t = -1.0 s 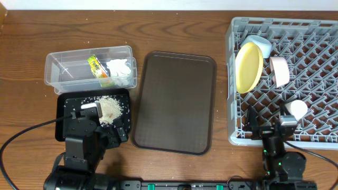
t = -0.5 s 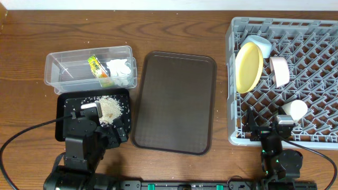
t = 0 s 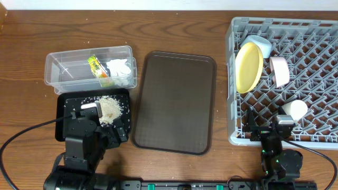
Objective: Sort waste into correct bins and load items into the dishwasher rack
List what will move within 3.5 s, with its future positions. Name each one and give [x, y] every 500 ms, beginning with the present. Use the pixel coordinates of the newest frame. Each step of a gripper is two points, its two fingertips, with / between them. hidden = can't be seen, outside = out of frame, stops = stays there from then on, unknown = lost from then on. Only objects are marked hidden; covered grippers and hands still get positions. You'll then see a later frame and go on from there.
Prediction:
robot's left gripper: [96, 122]/[123, 117] [96, 122]/[123, 117] [96, 122]/[123, 117] [89, 125]/[116, 118] [93, 109]/[119, 106] stops

